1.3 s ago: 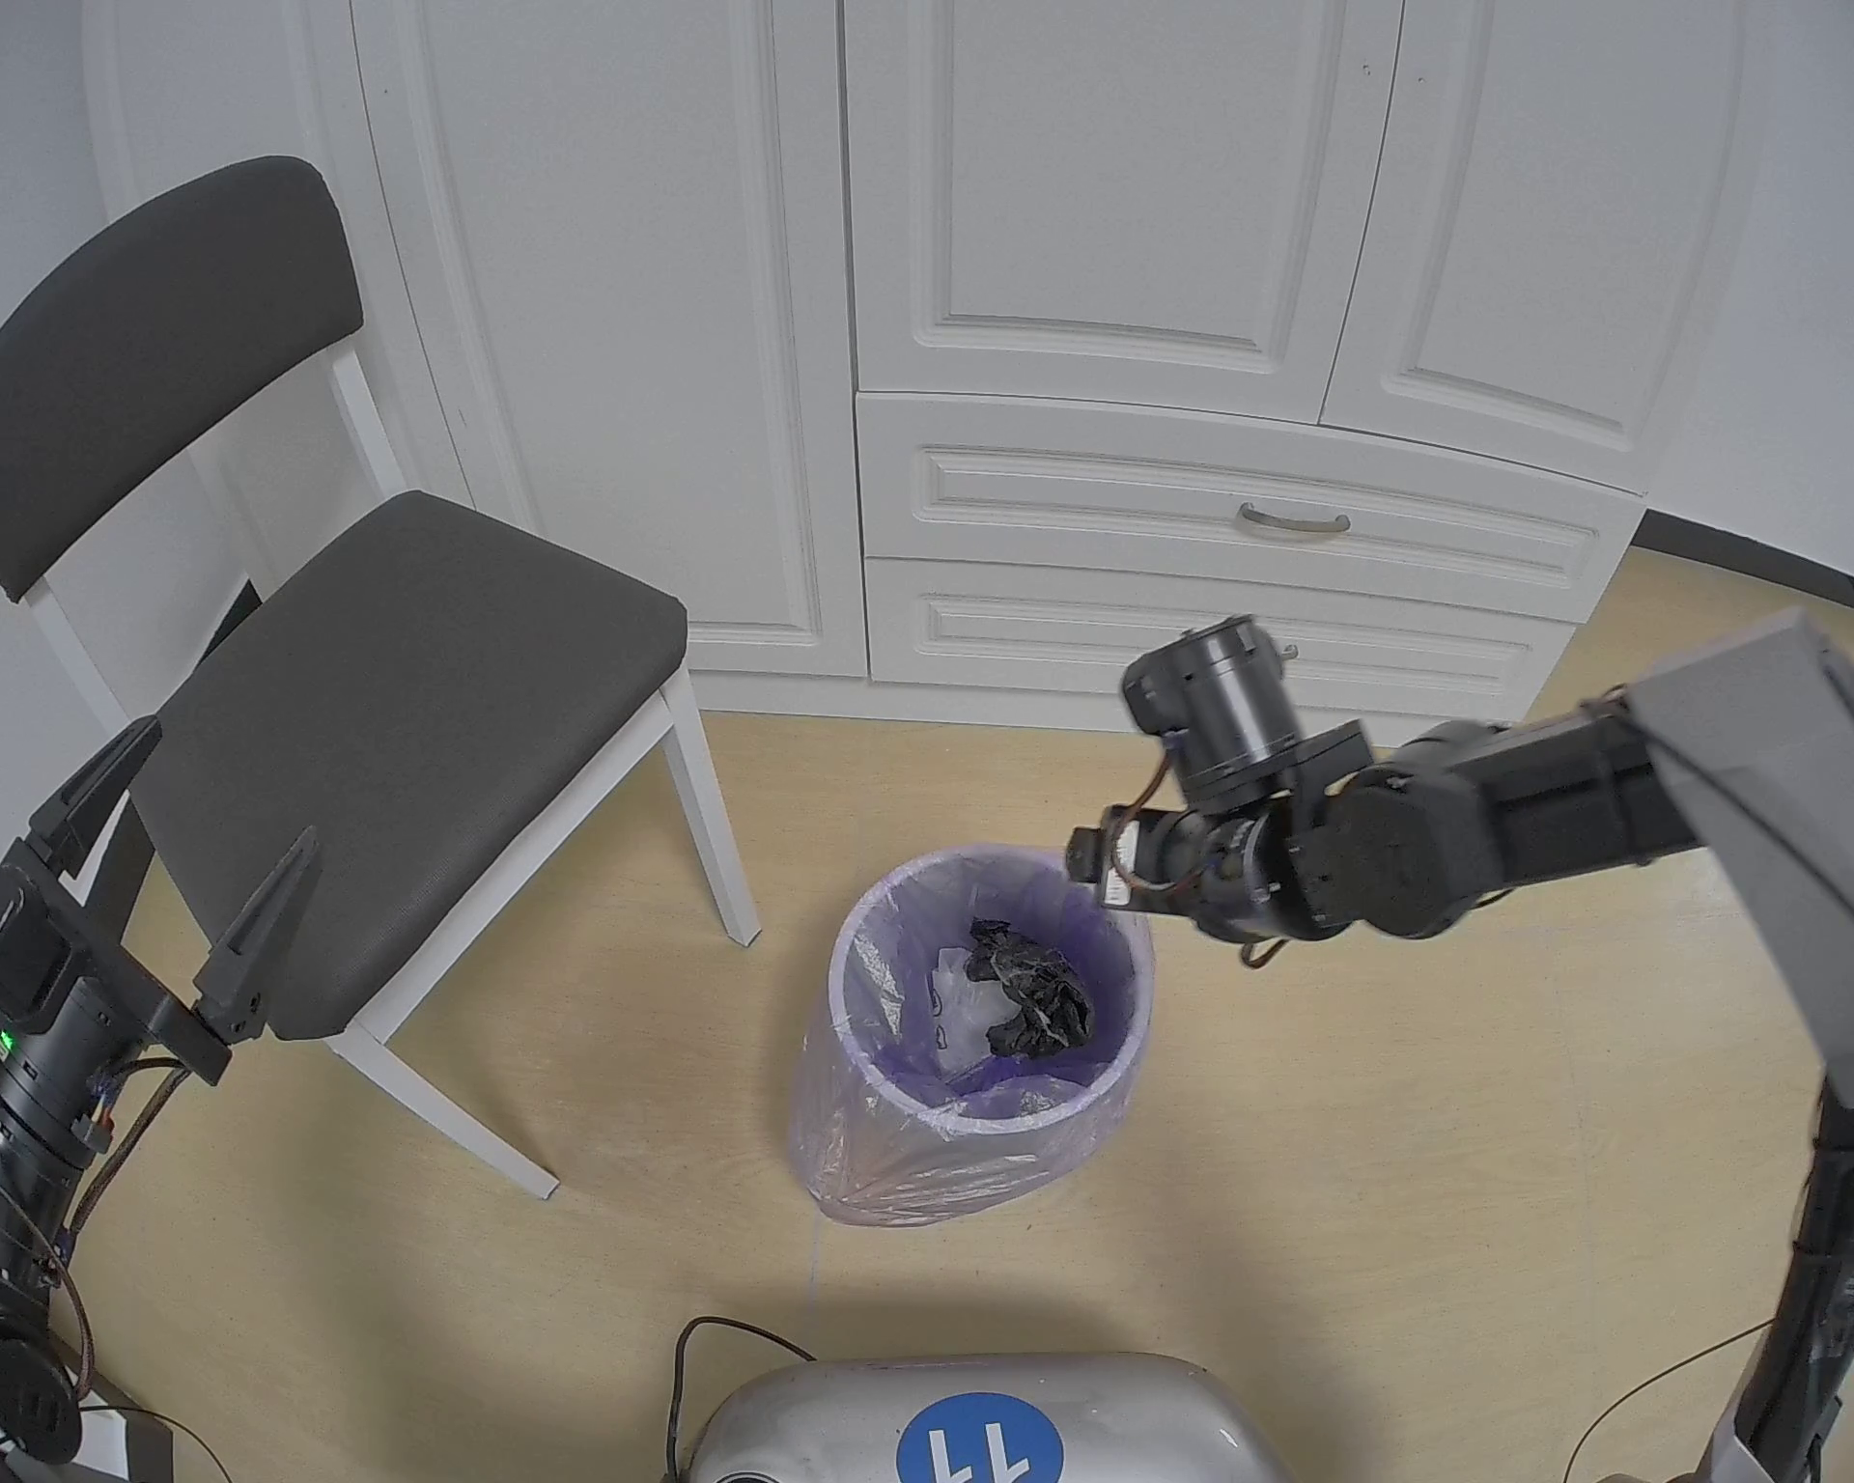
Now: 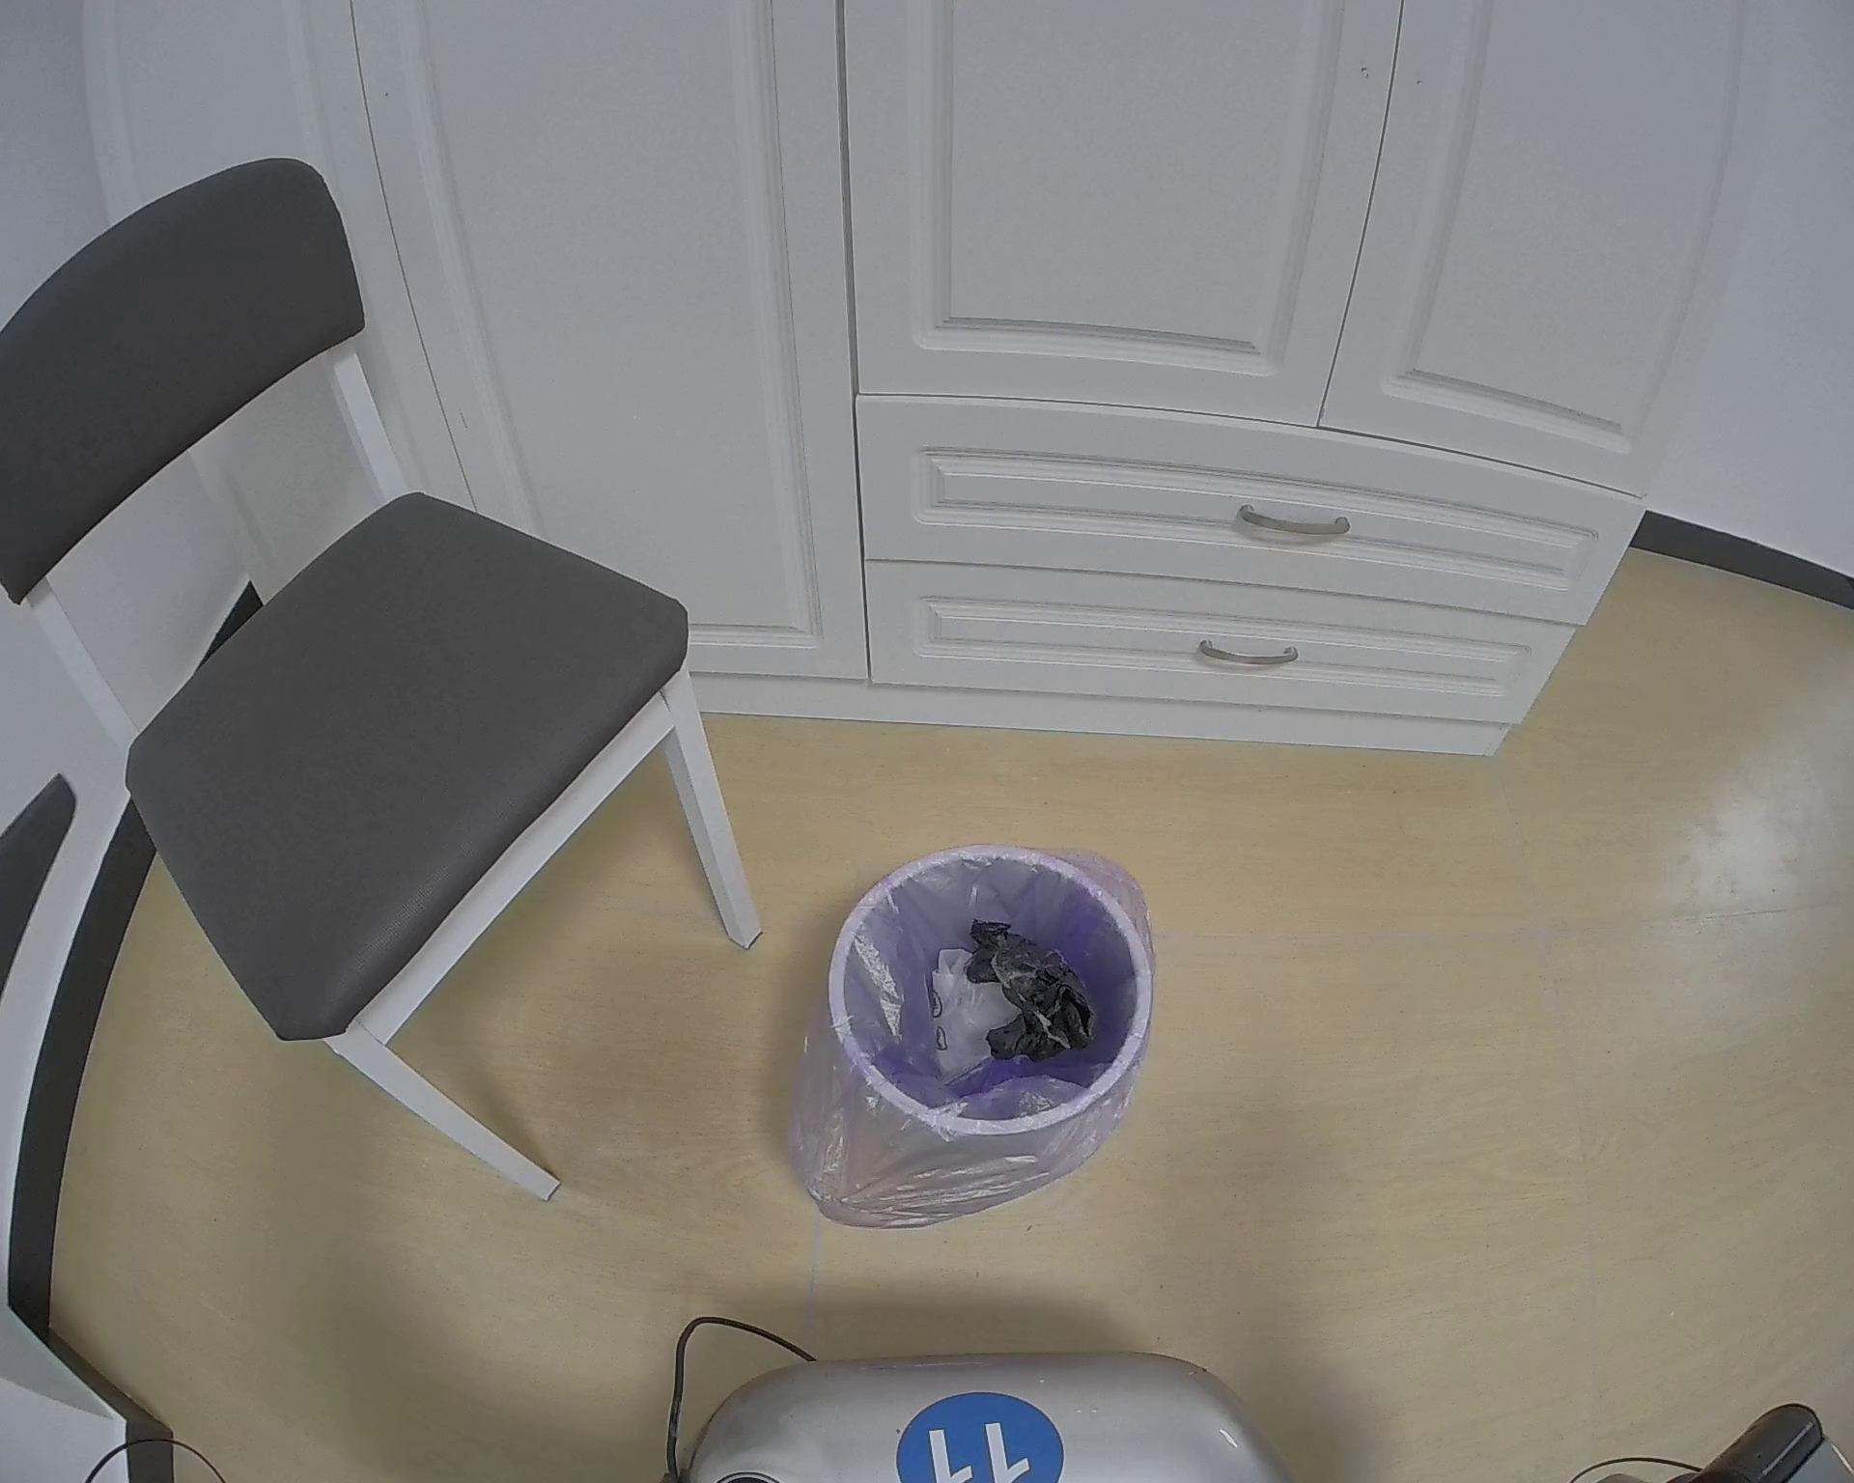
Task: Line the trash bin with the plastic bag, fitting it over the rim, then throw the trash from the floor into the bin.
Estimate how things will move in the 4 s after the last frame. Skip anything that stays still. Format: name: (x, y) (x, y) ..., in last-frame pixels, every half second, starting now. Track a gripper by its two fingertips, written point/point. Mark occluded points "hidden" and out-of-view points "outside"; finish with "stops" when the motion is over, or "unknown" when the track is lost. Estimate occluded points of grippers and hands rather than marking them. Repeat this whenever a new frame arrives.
robot's left gripper: outside/(48, 780) outside outside/(68, 1356) (41, 1221)/(176, 1281) (73, 1242)/(212, 1311) (72, 1243)/(208, 1310) (99, 1251)/(239, 1337) (161, 1278)/(309, 1412) (94, 1249)/(233, 1328)
robot's right gripper: outside outside outside outside (1782, 1205)/outside (1776, 1210)/outside (1729, 1260)/(1827, 1195) stops

